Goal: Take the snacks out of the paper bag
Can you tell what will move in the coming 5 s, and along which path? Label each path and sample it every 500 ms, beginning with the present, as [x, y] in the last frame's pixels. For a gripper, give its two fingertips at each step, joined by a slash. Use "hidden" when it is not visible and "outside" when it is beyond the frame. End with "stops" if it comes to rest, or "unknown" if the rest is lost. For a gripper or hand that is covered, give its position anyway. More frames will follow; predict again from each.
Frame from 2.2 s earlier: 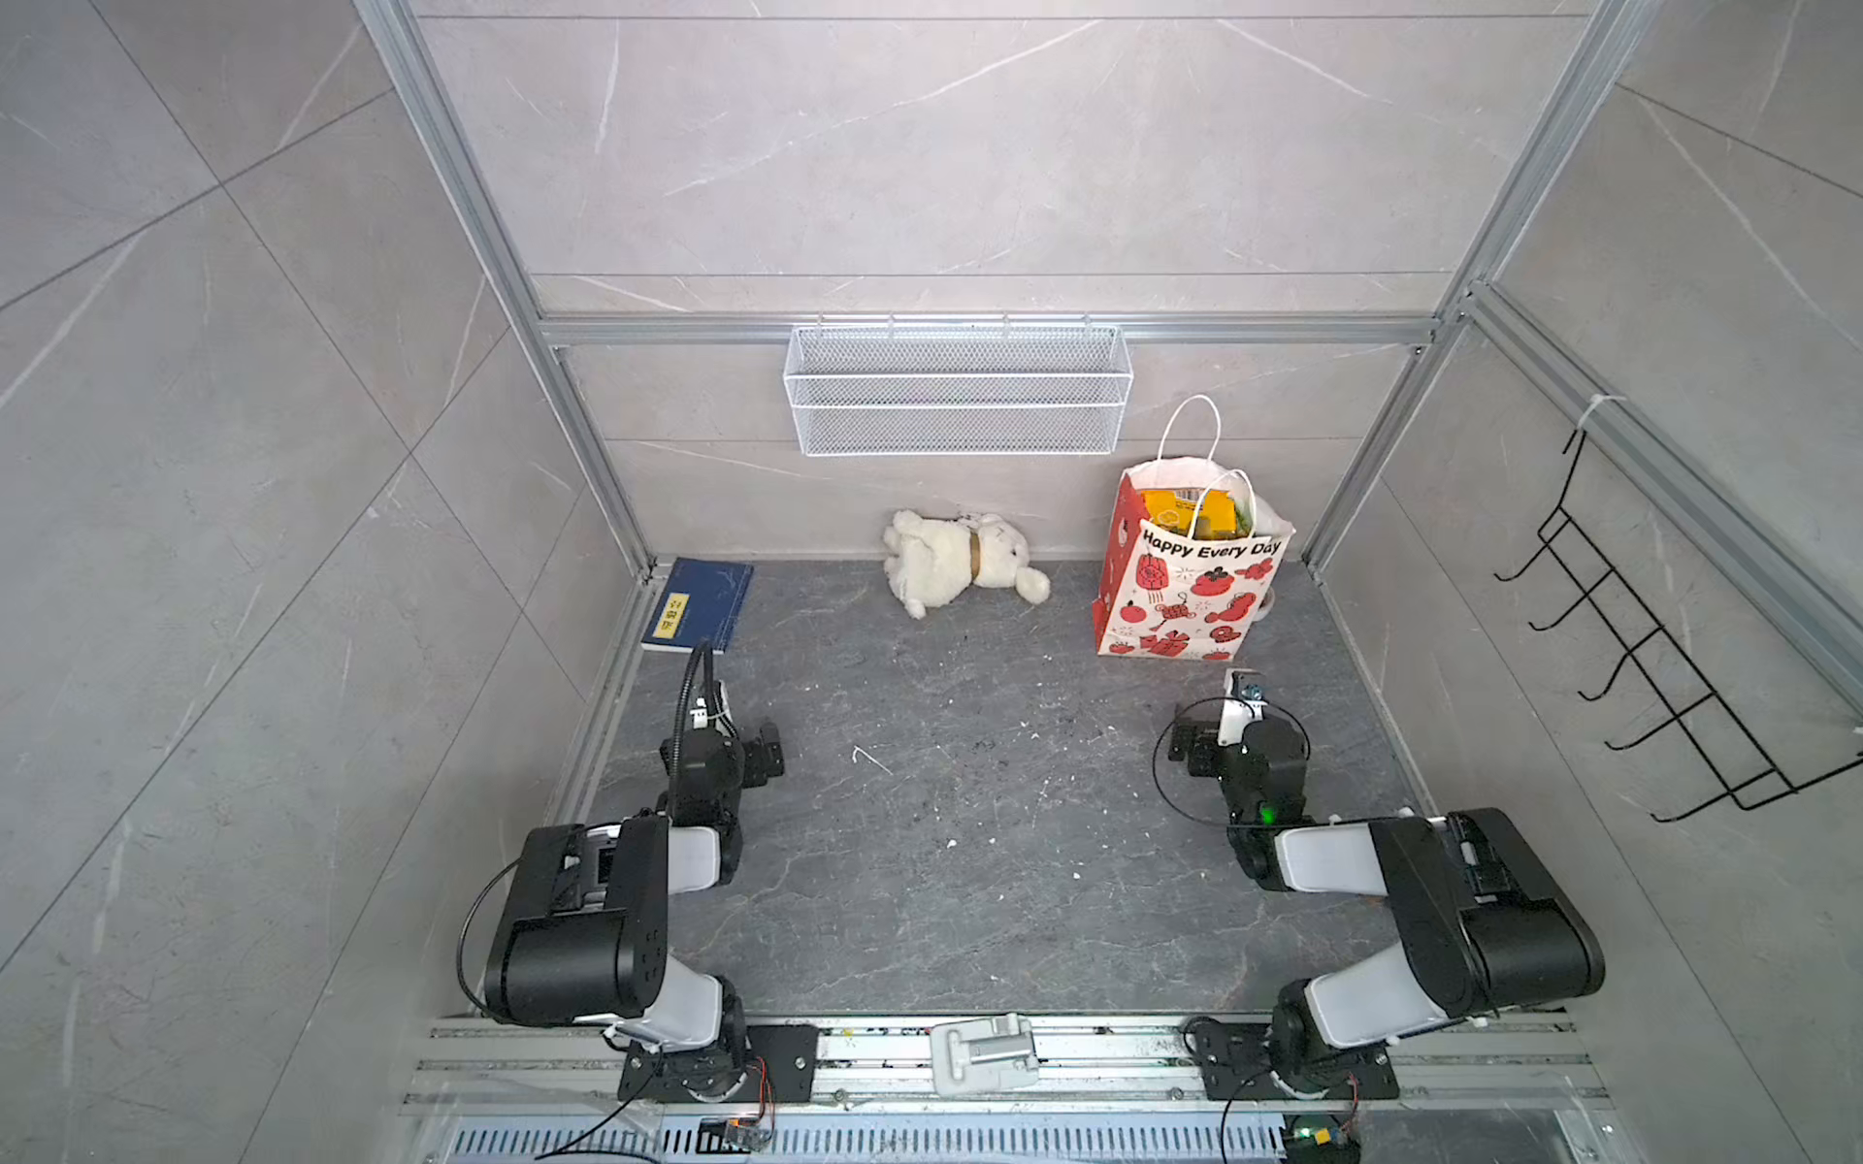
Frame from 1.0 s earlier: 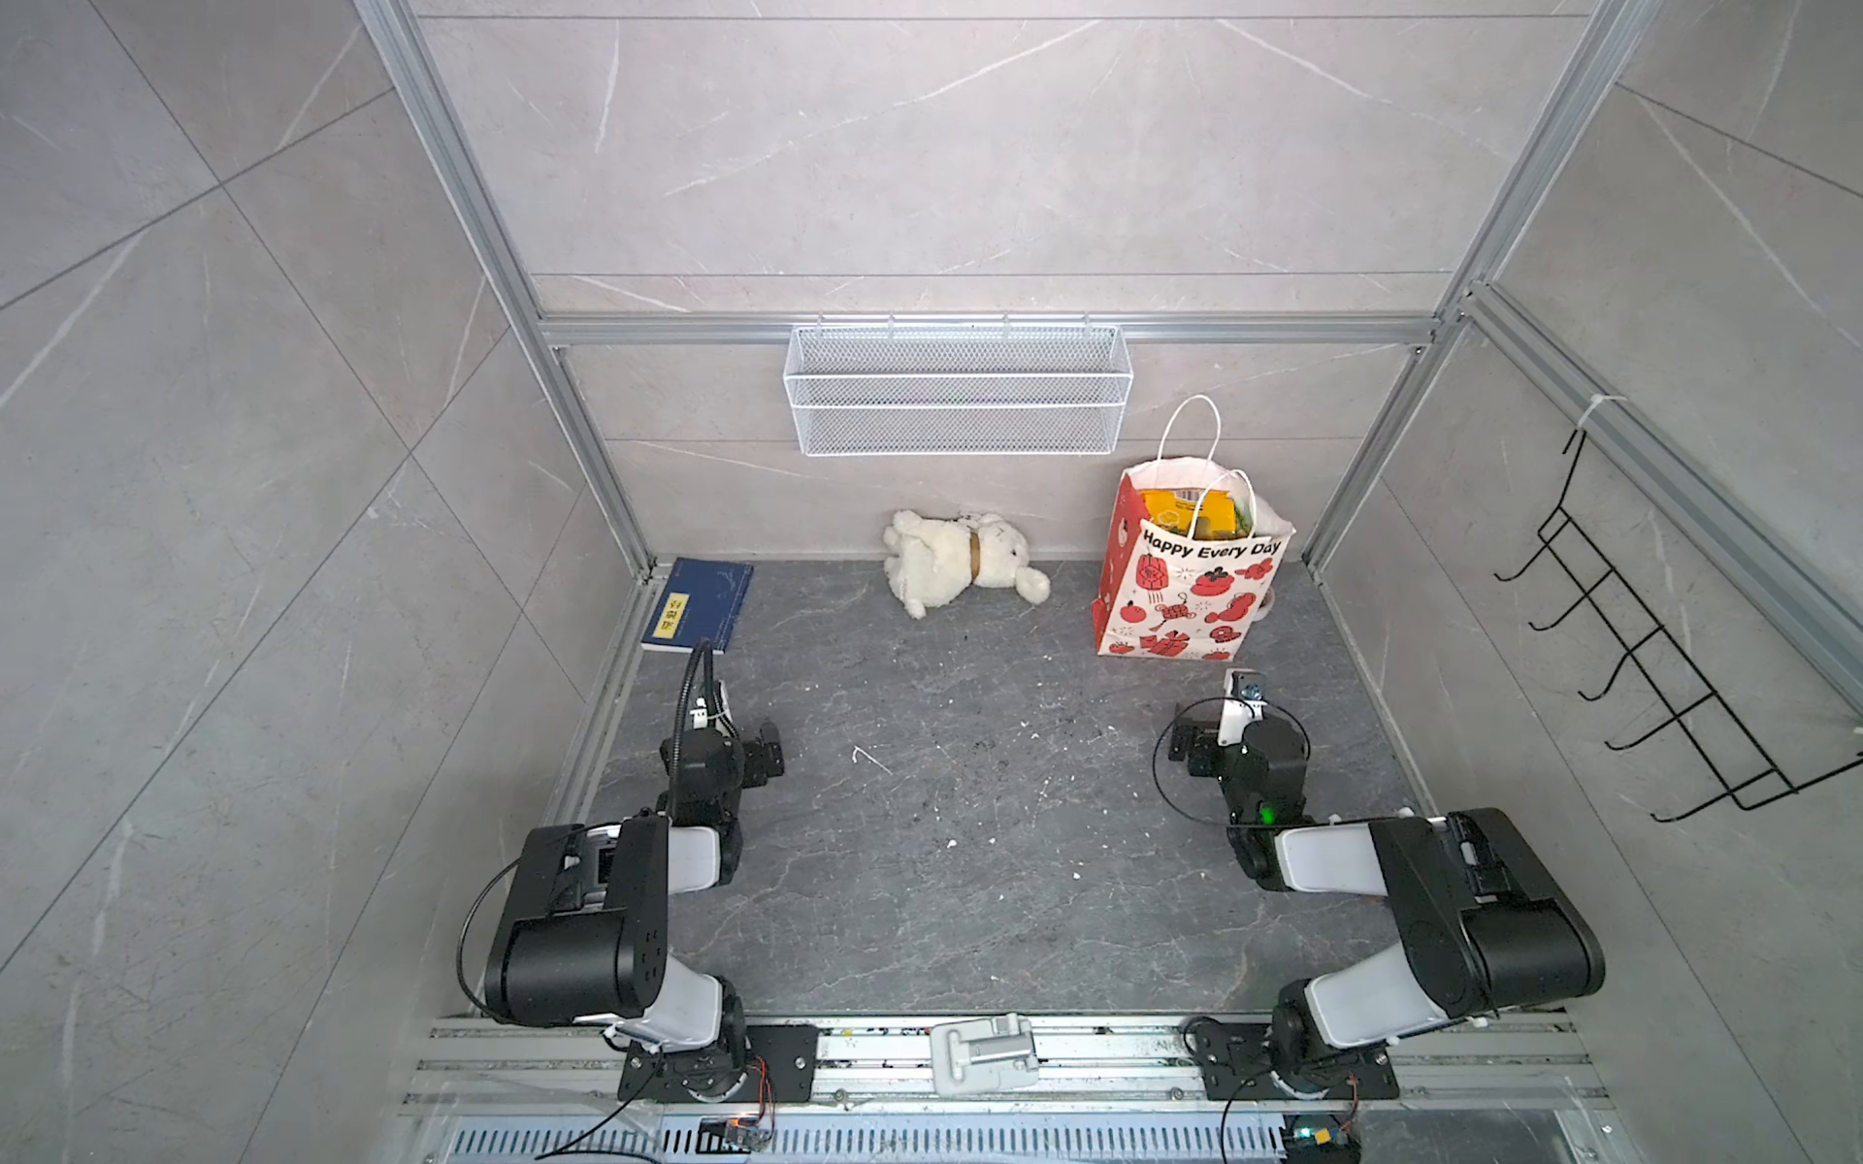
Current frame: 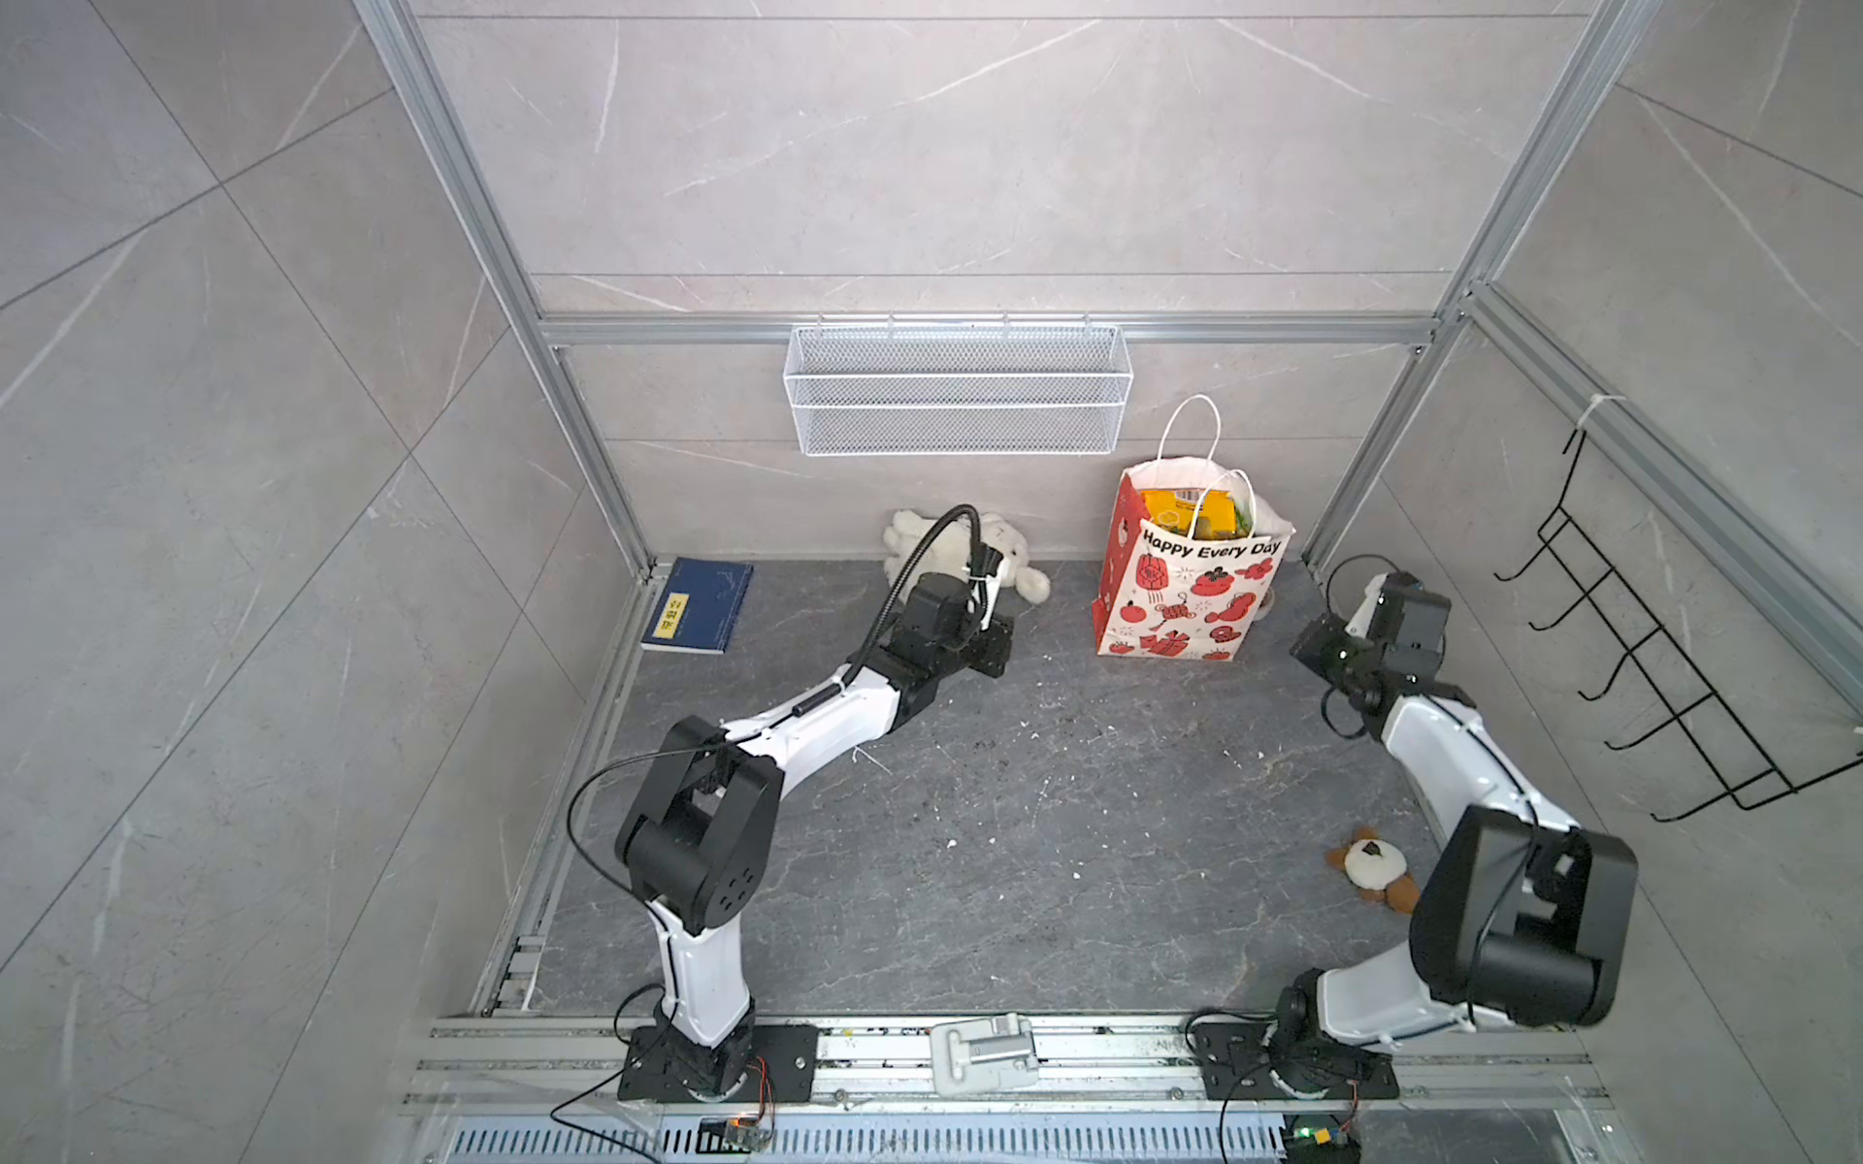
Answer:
red and white paper bag: [1188, 562] [1188, 562] [1187, 562] [1184, 562] [1178, 564] [1157, 573] [1134, 587] [1107, 609] [1080, 634] [1024, 666] [958, 693]
yellow snack pouch: [1191, 533] [1191, 533] [1190, 534] [1187, 536] [1180, 540] [1158, 550] [1132, 565] [1103, 589] [1074, 614] [1018, 647] [949, 678]
green snack packet: hidden hidden hidden hidden hidden hidden hidden hidden [1129, 620] [1077, 654] [1010, 687]
left gripper: [1007, 634]/[1004, 666] [1019, 661]/[1007, 695] [1016, 666]/[1004, 702] [1010, 673]/[996, 711] [1001, 680]/[987, 720] [987, 688]/[972, 727] [976, 697]/[960, 735] [966, 710]/[950, 748] [952, 725]/[937, 762] [892, 718]/[888, 756] [844, 716]/[844, 754]
right gripper: [1304, 629]/[1292, 652] [1316, 530]/[1304, 553] [1294, 519]/[1286, 539] [1284, 534]/[1278, 555] [1271, 548]/[1268, 569] [1252, 555]/[1249, 575] [1226, 563]/[1223, 584] [1194, 579]/[1191, 599] [1164, 599]/[1164, 620] [1101, 629]/[1102, 650] [1030, 652]/[1033, 675]

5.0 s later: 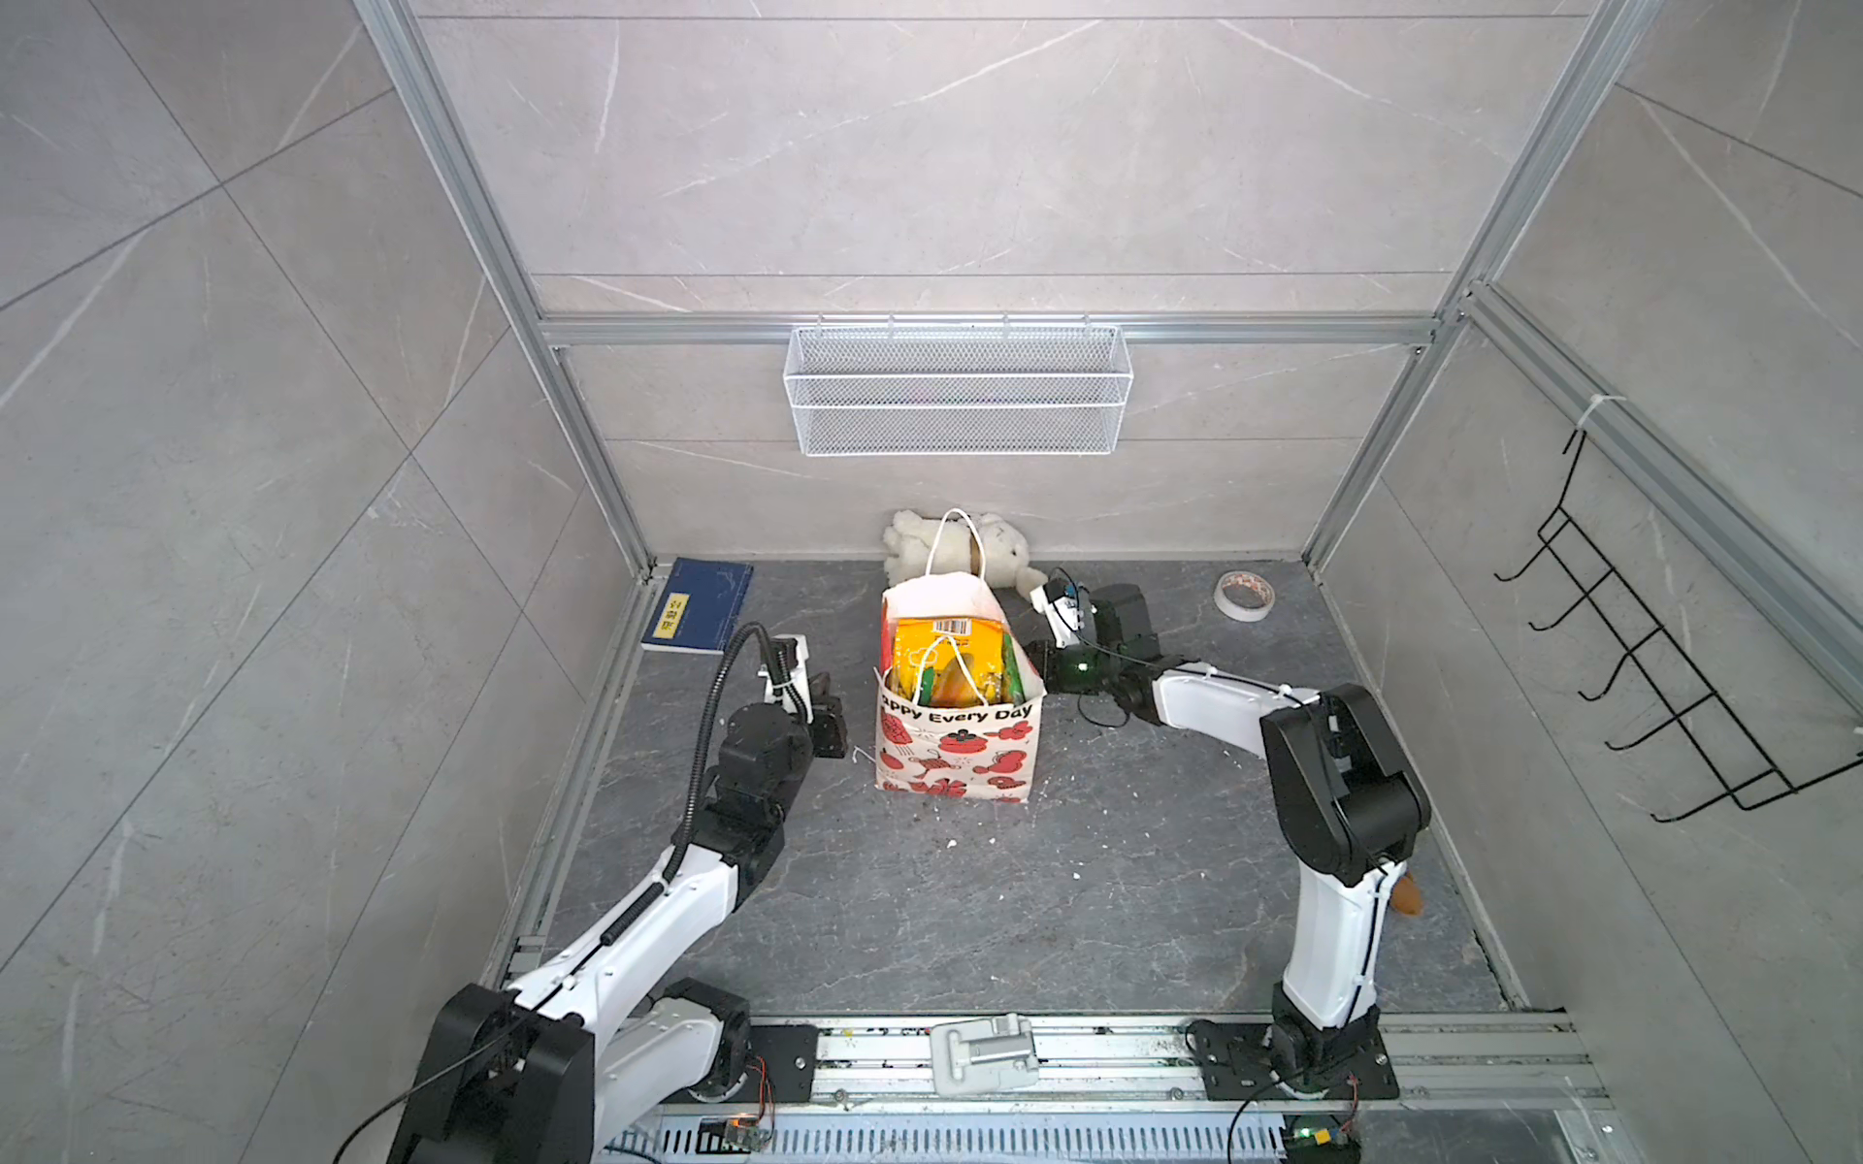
yellow snack pouch: [949, 678] [949, 678] [949, 678] [949, 678] [949, 678] [949, 678] [951, 696] [950, 715] [946, 736] stops
green snack packet: [1010, 687] [1010, 687] [1010, 687] [1010, 687] [1010, 687] [1010, 687] [1016, 703] [1016, 722] [1010, 745] hidden hidden
left gripper: [844, 716]/[844, 754] [838, 677]/[833, 715] [878, 597]/[865, 630] [927, 574]/[908, 597] [936, 582]/[909, 600] [931, 591]/[905, 608] [928, 613]/[902, 630] [919, 639]/[895, 656] [902, 672]/[885, 690] stops
right gripper: [1030, 652]/[1033, 675] [1039, 620]/[1042, 644] [1037, 585]/[1041, 608] [1024, 609]/[1030, 633] [1030, 621]/[1036, 645] [1013, 626]/[1022, 649] [1009, 640]/[1020, 662] [998, 673]/[1011, 694] [975, 733]/[993, 757] [952, 742]/[975, 765] [950, 739]/[971, 765]

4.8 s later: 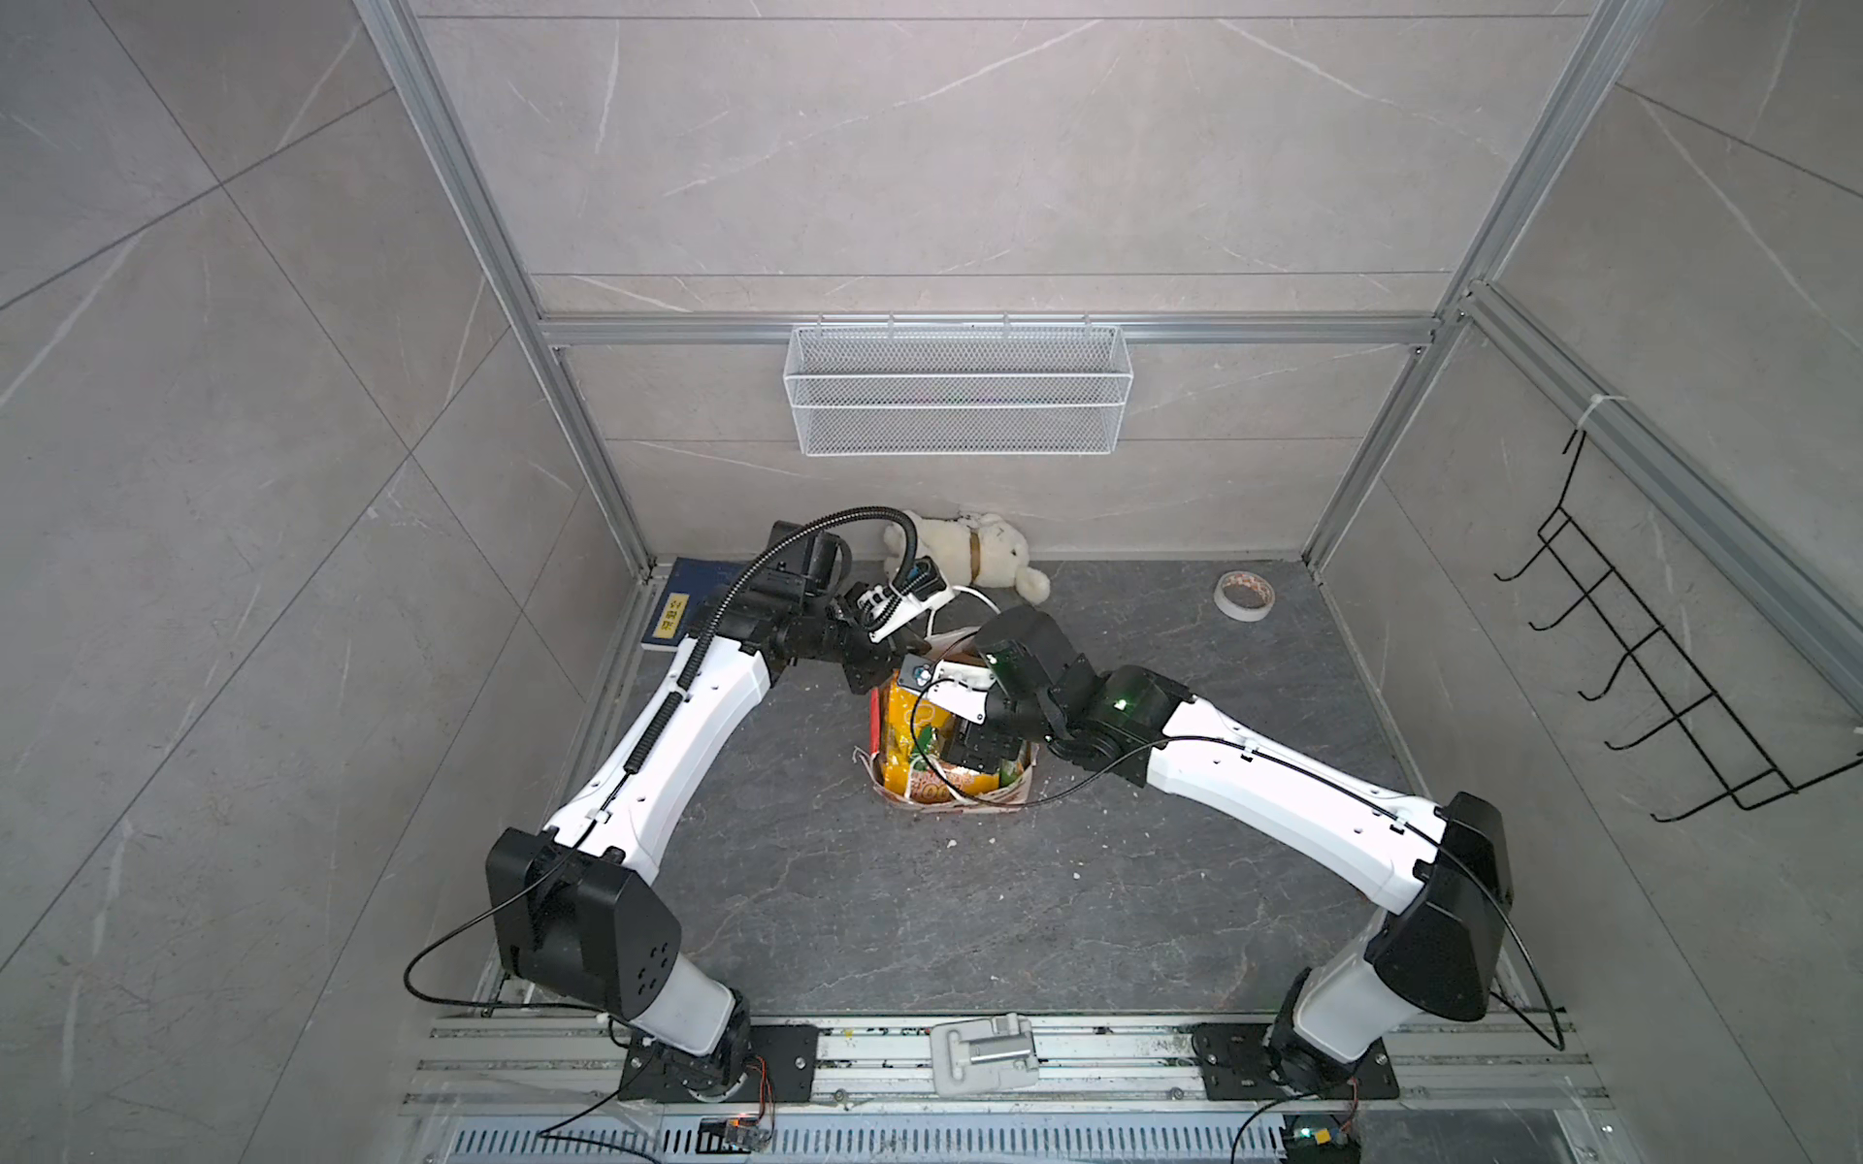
right gripper: [943, 742]/[967, 768] [961, 733]/[978, 760] [969, 745]/[990, 768] [964, 746]/[986, 771] [959, 748]/[982, 774] [955, 739]/[979, 765] [955, 736]/[978, 758] [955, 741]/[973, 759] [975, 751]/[984, 765] [978, 719]/[987, 733] [987, 695]/[993, 707]

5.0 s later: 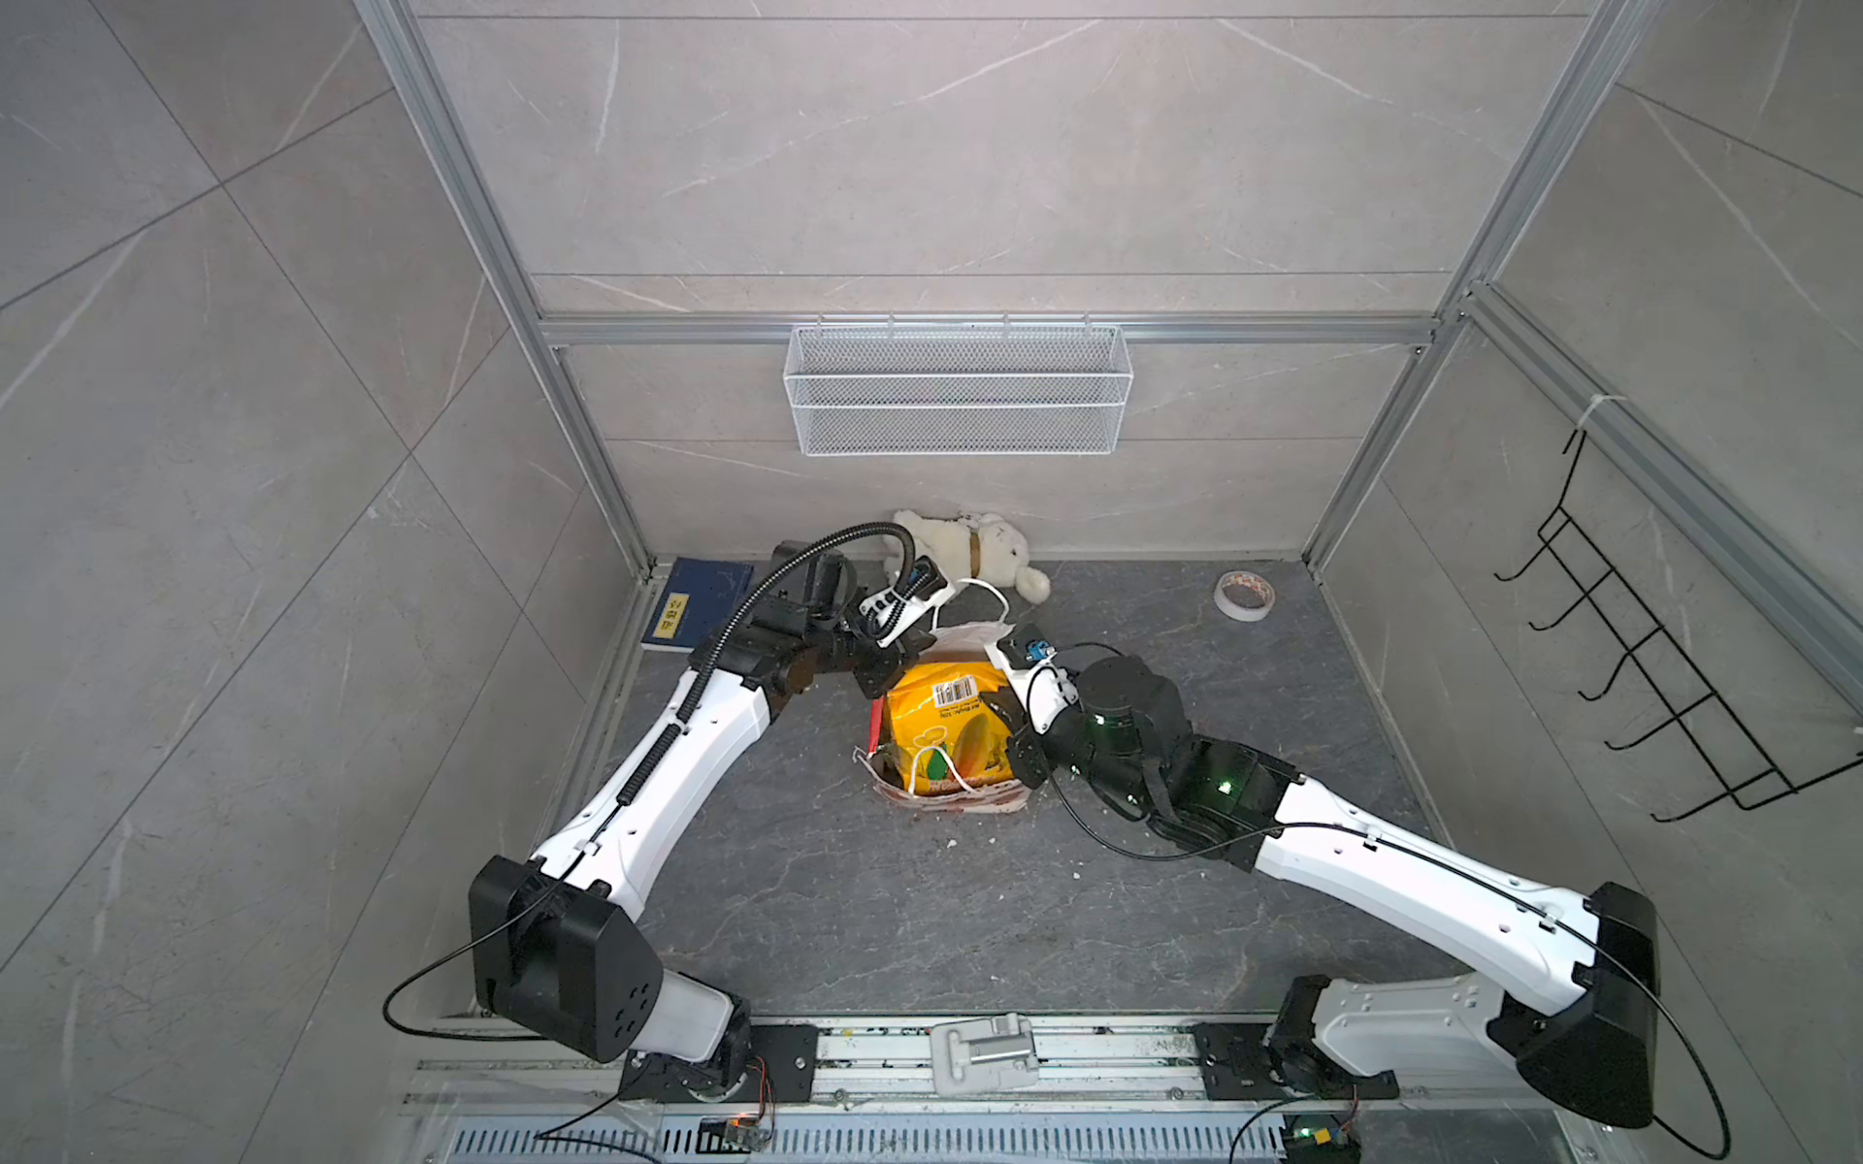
yellow snack pouch: [952, 727] [986, 684] [1045, 641] [1164, 592] [1162, 670] [1151, 686] [1136, 687] [1138, 689] [1158, 690] [1186, 690] [1202, 690]
left gripper: [899, 669]/[882, 687] [899, 669]/[882, 687] [898, 673]/[881, 691] [895, 696]/[880, 713] [901, 723]/[886, 741] stops
right gripper: [987, 695]/[993, 707] [1026, 657]/[1029, 668] [1089, 610]/[1091, 621] [1210, 558]/[1211, 569] [1172, 616]/[1175, 625] [1168, 625]/[1173, 634] [1146, 602]/[1150, 627] [1084, 651]/[1099, 682] [1094, 656]/[1109, 689] [1124, 650]/[1137, 685] [1142, 647]/[1152, 682]

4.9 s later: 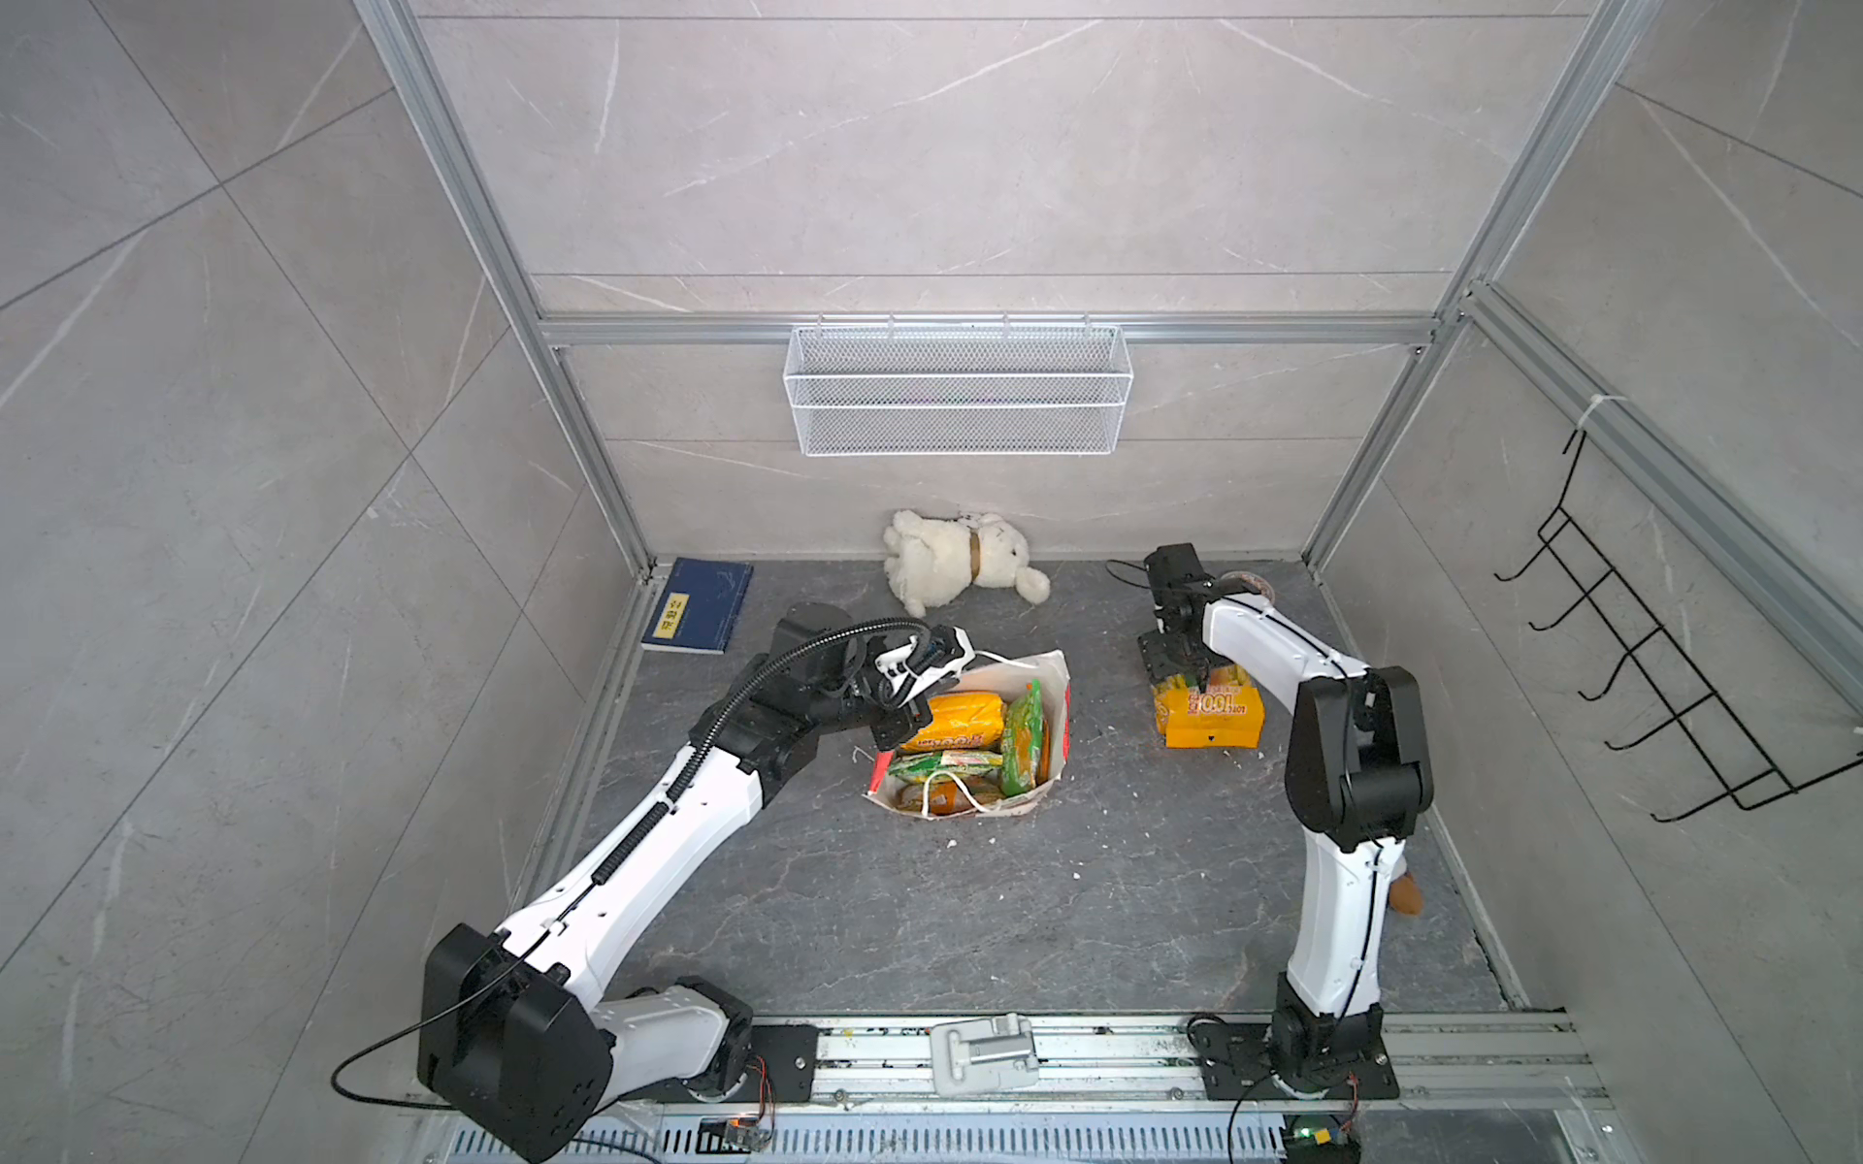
red and white paper bag: [972, 736] [972, 736] [972, 736] [972, 736] [973, 737] [975, 739] [975, 739] [963, 724] [949, 706] [952, 727] [960, 740]
green snack packet: [1022, 739] [1022, 739] [1022, 739] [1022, 739] [1022, 740] [1022, 742] [1024, 742] [1011, 721] [994, 694] [996, 704] [1010, 710]
right gripper: [1141, 646]/[1153, 681] [1143, 652]/[1151, 687] [1146, 655]/[1153, 690] [1155, 655]/[1164, 688] [1152, 656]/[1157, 688] [1126, 679]/[1126, 710] [1066, 787]/[1063, 814] [1054, 762]/[1052, 789] [1054, 704]/[1053, 730] [1059, 655]/[1077, 687] [1020, 696]/[1037, 724]

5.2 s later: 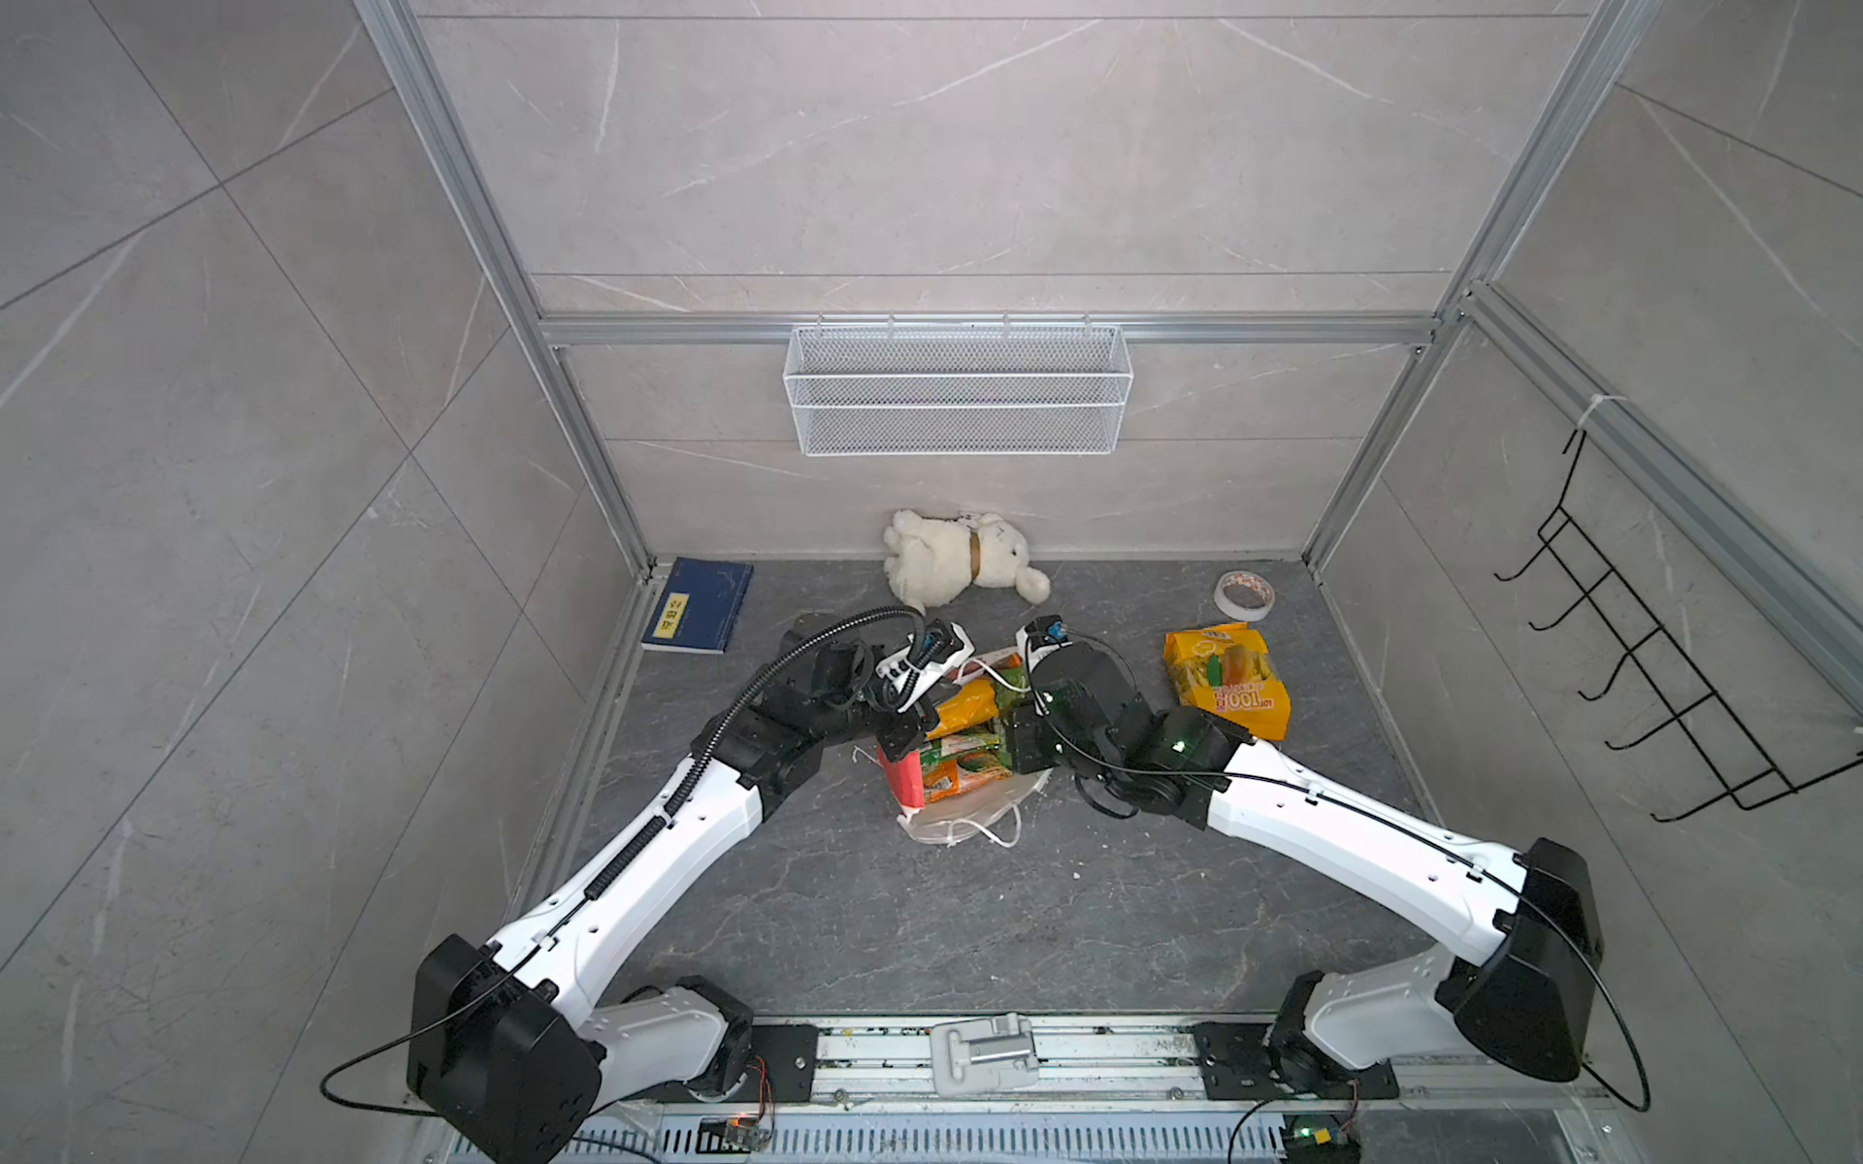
green snack packet: [1016, 713] [1016, 715] [1016, 711] [1022, 702] [1041, 688] [1078, 666] [1115, 643] [1108, 659] [1108, 687] stops
right gripper: [1004, 713]/[1022, 739] [1004, 718]/[1024, 739] [1015, 717]/[1023, 729] [1026, 705]/[1032, 717] [1053, 682]/[1056, 694] [1092, 659]/[1095, 670] [1131, 635]/[1134, 647] [1128, 643]/[1132, 655] [1127, 663]/[1133, 678] [1137, 647]/[1145, 674] [1144, 626]/[1150, 658]

